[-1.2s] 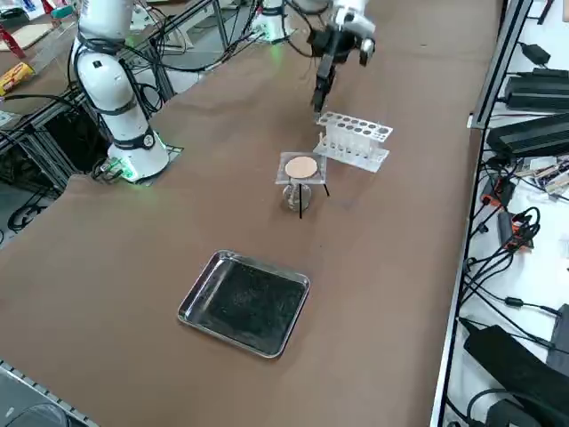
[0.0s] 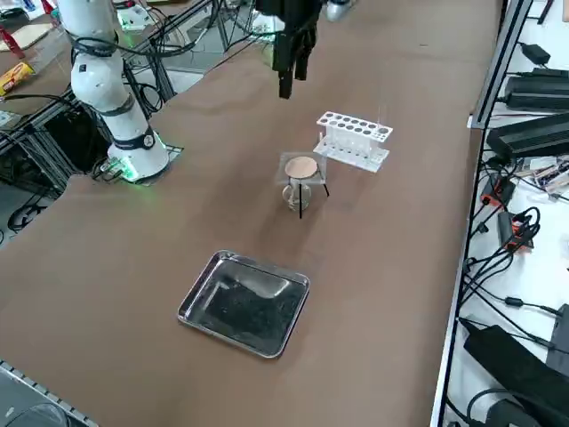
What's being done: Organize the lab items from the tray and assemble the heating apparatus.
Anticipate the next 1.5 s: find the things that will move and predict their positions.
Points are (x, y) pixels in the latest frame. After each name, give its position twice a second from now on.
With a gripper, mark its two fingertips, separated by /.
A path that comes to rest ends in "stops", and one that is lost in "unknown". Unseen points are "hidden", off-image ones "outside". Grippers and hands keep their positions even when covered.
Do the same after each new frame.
gripper: (284, 97)/(301, 79) (282, 81)/(302, 60) (276, 53)/(296, 31) (258, 50)/(278, 30)

